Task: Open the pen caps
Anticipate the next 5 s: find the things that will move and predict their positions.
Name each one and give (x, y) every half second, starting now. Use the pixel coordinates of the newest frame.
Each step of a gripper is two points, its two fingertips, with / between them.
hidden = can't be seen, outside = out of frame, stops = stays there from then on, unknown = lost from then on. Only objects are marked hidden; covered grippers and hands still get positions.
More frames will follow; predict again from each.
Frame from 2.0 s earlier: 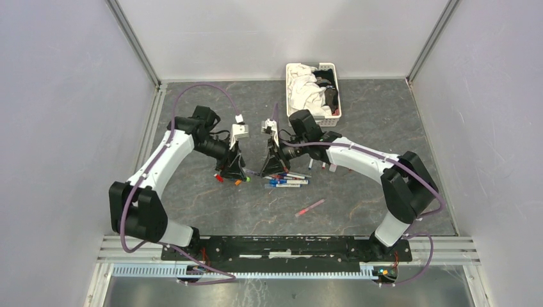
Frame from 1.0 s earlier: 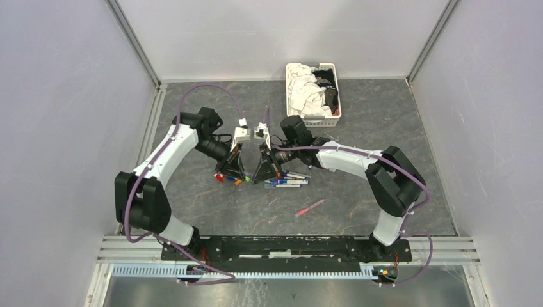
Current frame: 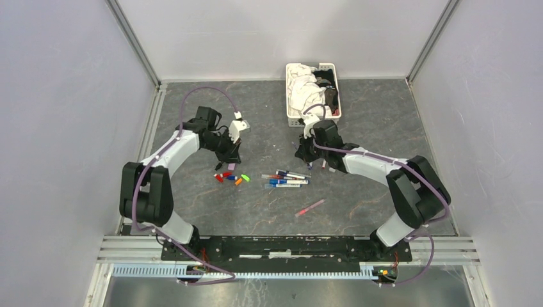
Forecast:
thin dark purple pen: (305, 156) (309, 161) (316, 166) (317, 170) stops
thin dark blue pen: (290, 176) (290, 176) (290, 176) (290, 176) (290, 176) (290, 176) (290, 176) (291, 176) (291, 175) (293, 173) (281, 159)
clear cap of dark blue pen: (278, 175) (278, 175) (278, 175) (278, 175) (278, 175) (278, 175) (278, 174) (278, 173) (279, 171) (281, 166) (268, 152)
robot's left gripper: (240, 159)/(240, 161) (240, 159)/(243, 164) (238, 150)/(244, 162) (234, 136)/(244, 152) (216, 119)/(232, 135) (215, 119)/(231, 134) (215, 120)/(231, 135) (216, 123)/(232, 137) (218, 126)/(234, 140) (220, 128)/(235, 142) (229, 146)/(240, 161)
robot's right gripper: (297, 153)/(297, 153) (305, 154)/(305, 154) (314, 156)/(314, 156) (316, 160)/(317, 160) (312, 161)/(316, 160) (314, 162)/(318, 161) (292, 172)/(294, 171) (289, 175)/(291, 173) (291, 171)/(292, 170) (293, 172)/(293, 171) (285, 157)/(285, 157)

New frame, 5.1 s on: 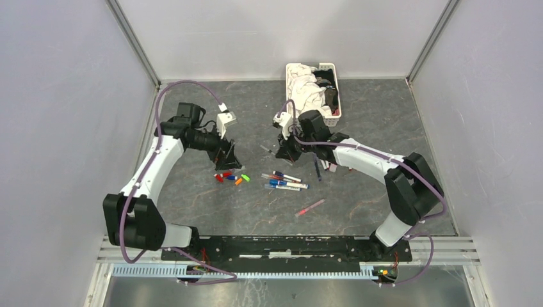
thin dark blue pen: (277, 155) (266, 167) (268, 173) (266, 175) (275, 174) (288, 174) (316, 159) (319, 164) (320, 165) (320, 165) hidden
clear cap of dark blue pen: (265, 148) (253, 162) (253, 169) (251, 172) (244, 167) (236, 161) (237, 164) (242, 168) (237, 170) stops
robot's left gripper: (234, 150)/(242, 165) (251, 161)/(253, 172) (253, 170)/(253, 171) (252, 171)/(252, 172) (252, 172)/(252, 172) (239, 159)/(239, 160) (239, 162)/(239, 162) (244, 160)/(246, 165) (239, 138)/(247, 153) (216, 109)/(233, 125) (220, 132)/(235, 147)
robot's right gripper: (276, 155)/(276, 155) (265, 166)/(265, 166) (261, 171)/(261, 171) (256, 172)/(256, 169) (256, 174)/(256, 174) (280, 174)/(280, 174) (312, 155)/(312, 155) (317, 154)/(317, 154) (316, 156)/(321, 155) (296, 162)/(299, 159) (285, 178)/(288, 175)

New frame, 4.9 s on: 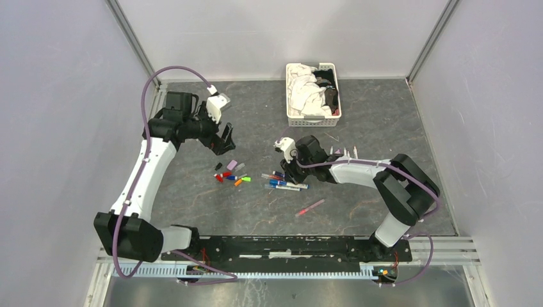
white marker with navy tip: (288, 176) (288, 175) (287, 173) (283, 167) (268, 173) (267, 175) (270, 175) (283, 174) (299, 170) (321, 160) (323, 162)
navy marker cap: (277, 173) (277, 170) (276, 168) (273, 161) (254, 167) (253, 172) (251, 171) (241, 163) (237, 160) (243, 168) (243, 172)
robot's left gripper: (220, 131)/(235, 145) (222, 139)/(235, 154) (225, 141)/(237, 157) (235, 153)/(244, 168) (253, 162)/(256, 177) (255, 171)/(255, 172) (254, 171)/(254, 172) (252, 163)/(252, 165) (238, 158)/(238, 159) (244, 161)/(245, 162) (241, 160)/(245, 168)
robot's right gripper: (285, 178)/(288, 175) (285, 174)/(286, 172) (286, 172)/(287, 170) (281, 166)/(281, 166) (263, 169)/(263, 169) (261, 174)/(261, 173) (258, 178)/(258, 178) (260, 171)/(260, 171) (290, 169)/(290, 169) (320, 154)/(320, 154) (324, 154)/(324, 154)

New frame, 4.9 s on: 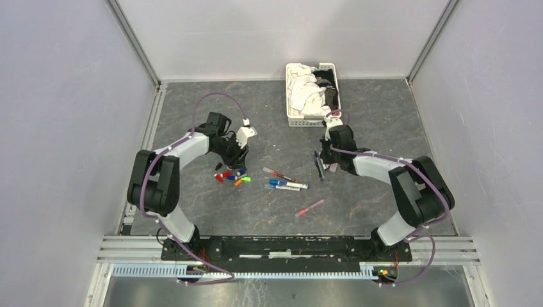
thin red pen: (281, 176) (281, 176) (281, 176) (281, 176) (281, 176) (282, 175) (284, 172) (279, 172) (273, 172) (266, 173) (266, 175)
clear cap of red pen: (267, 170) (267, 170) (267, 170) (267, 170) (267, 170) (268, 170) (270, 167) (266, 167) (259, 168) (253, 169) (251, 174)
robot's left gripper: (242, 161)/(245, 167) (237, 138)/(247, 154) (215, 117)/(230, 131) (216, 131)/(231, 144) (219, 135)/(233, 148) (220, 137)/(233, 150) (224, 141)/(236, 154) (225, 146)/(235, 159) (241, 160)/(247, 174) (251, 164)/(254, 176) (252, 174)/(252, 175)
robot's right gripper: (323, 155)/(323, 155) (324, 156)/(329, 155) (303, 154)/(311, 149) (280, 177)/(286, 171) (279, 175)/(283, 170) (277, 173)/(279, 169) (280, 172)/(282, 169) (288, 170)/(288, 170) (275, 159)/(275, 159) (265, 172)/(265, 172) (264, 175)/(264, 173)

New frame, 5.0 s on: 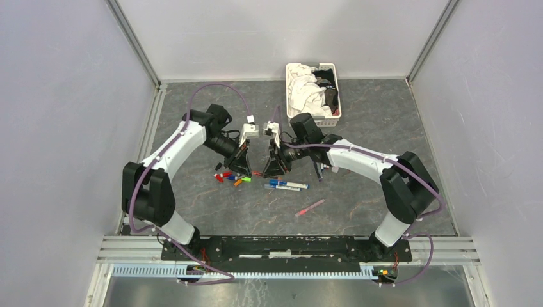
thin red pen: (266, 176) (266, 176) (279, 172) (302, 165) (309, 166) (315, 166) (321, 167) hidden hidden hidden (321, 167)
clear cap of red pen: (251, 174) (250, 176) (245, 170) (240, 170) (240, 170) (241, 170) (241, 170) (241, 170) (241, 170) (241, 170) hidden
thick white marker with blue tip: (289, 184) (289, 184) (289, 184) (289, 184) (289, 184) (289, 184) (289, 184) (289, 183) (288, 180) (280, 173) (268, 173)
bright blue marker cap: (274, 181) (274, 181) (274, 181) (274, 181) (274, 181) (274, 181) (274, 181) (274, 180) (274, 175) (266, 166) (252, 167)
robot's left gripper: (252, 174)/(252, 175) (251, 174)/(251, 175) (242, 162)/(242, 163) (242, 169)/(242, 170) (240, 163)/(244, 170) (235, 139)/(244, 155) (219, 118)/(233, 134) (225, 135)/(236, 151) (227, 142)/(237, 157) (232, 158)/(239, 173) (247, 164)/(248, 178)
robot's right gripper: (263, 176)/(264, 173) (254, 178)/(254, 177) (274, 177)/(274, 177) (301, 157)/(301, 157) (315, 152)/(315, 152) (317, 156)/(322, 155) (305, 157)/(310, 154) (291, 185)/(294, 181) (287, 181)/(290, 177) (283, 176)/(283, 176) (267, 175)/(267, 175)

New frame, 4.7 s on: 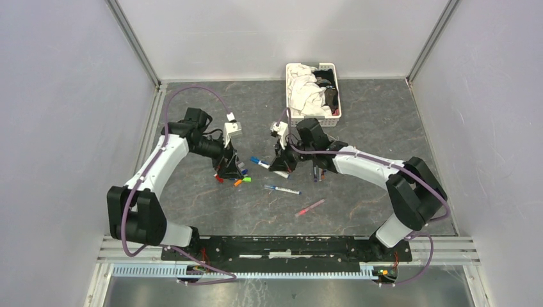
thick white marker with blue tip: (270, 167) (266, 177) (266, 176) (266, 175) (286, 173) (305, 165) (312, 162) (310, 165) (310, 166) (311, 166) hidden
bright blue marker cap: (255, 160) (249, 172) (249, 171) (249, 169) (239, 162) (241, 160) (249, 162) stops
robot's left gripper: (239, 160)/(244, 176) (250, 168)/(249, 178) (250, 174)/(250, 175) (249, 172)/(249, 174) (230, 155)/(230, 156) (245, 163)/(245, 165) (246, 159)/(250, 166) (242, 147)/(250, 159) (234, 138)/(244, 153) (228, 135)/(240, 150) (222, 129)/(237, 143)
robot's right gripper: (270, 168)/(270, 168) (265, 177)/(265, 177) (262, 177)/(263, 175) (256, 179)/(256, 179) (280, 181)/(281, 180) (308, 156)/(309, 155) (306, 160)/(308, 160) (306, 159)/(308, 159) (308, 161)/(313, 160) (294, 164)/(302, 159) (283, 194)/(286, 188)

